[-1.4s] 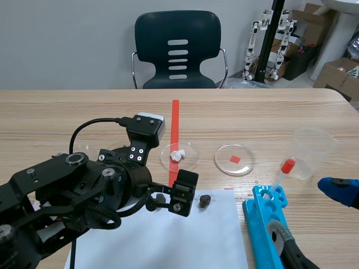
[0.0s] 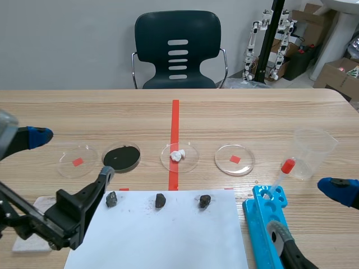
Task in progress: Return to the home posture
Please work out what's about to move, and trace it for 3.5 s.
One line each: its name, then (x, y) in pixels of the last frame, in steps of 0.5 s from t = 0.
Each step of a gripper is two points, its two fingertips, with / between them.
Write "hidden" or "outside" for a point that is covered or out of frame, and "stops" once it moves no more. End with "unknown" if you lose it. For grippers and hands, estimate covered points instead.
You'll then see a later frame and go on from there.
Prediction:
robot's left gripper: (51, 138)/(105, 167) (31, 149)/(92, 194) (32, 149)/(92, 194) (33, 158)/(91, 201) stops

